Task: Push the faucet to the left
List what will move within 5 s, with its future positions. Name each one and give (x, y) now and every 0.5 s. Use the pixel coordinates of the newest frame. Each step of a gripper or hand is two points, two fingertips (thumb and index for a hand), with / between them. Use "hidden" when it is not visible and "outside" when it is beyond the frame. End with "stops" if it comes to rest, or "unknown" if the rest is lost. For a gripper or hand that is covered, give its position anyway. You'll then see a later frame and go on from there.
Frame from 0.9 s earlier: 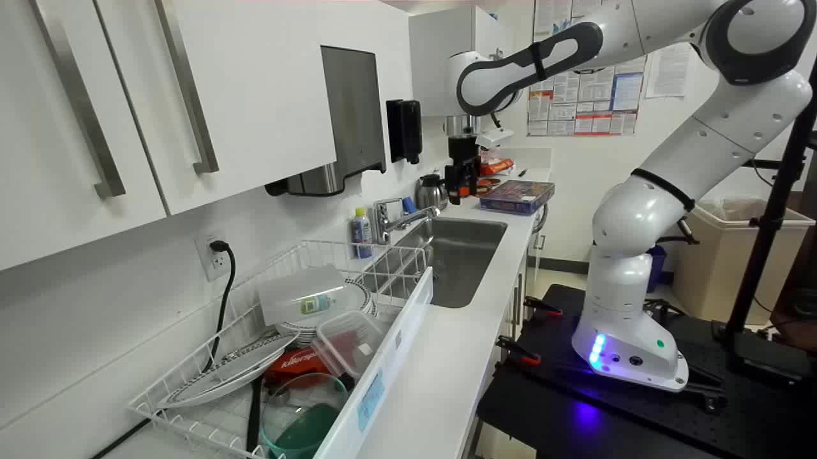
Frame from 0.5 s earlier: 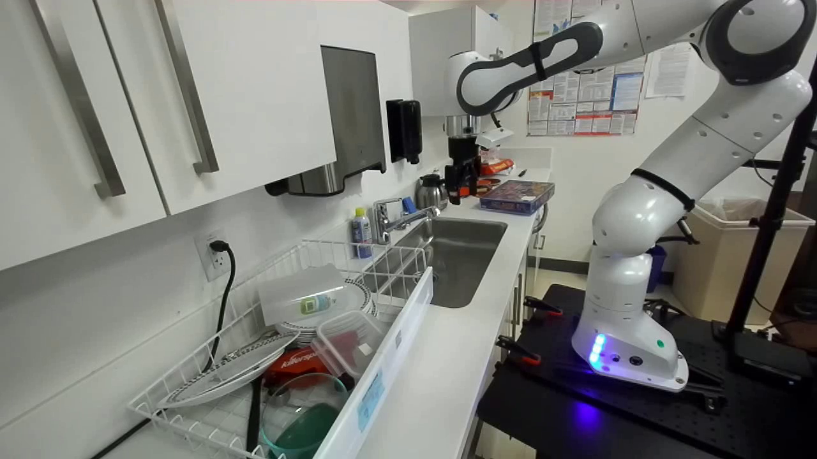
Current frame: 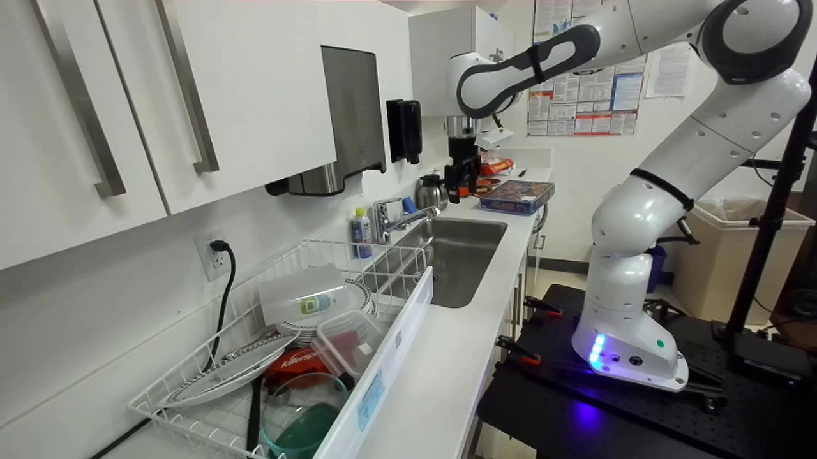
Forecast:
human hand: outside (797, 214)/(783, 232) outside (792, 215)/(781, 236) (782, 226)/(774, 243) (779, 237)/(771, 252) (783, 244)/(773, 261) (786, 249)/(777, 266) (793, 255)/(786, 272) (806, 263)/(798, 280) outside
gripper: (470, 193)/(455, 203) (479, 191)/(463, 202) (478, 194)/(462, 205) (468, 185)/(451, 195) (451, 186)/(437, 196) (447, 194)/(441, 198) (435, 205)/(435, 205) (429, 208)/(429, 208) (428, 212)/(428, 212) (420, 216)/(420, 216) (406, 223)/(406, 223)

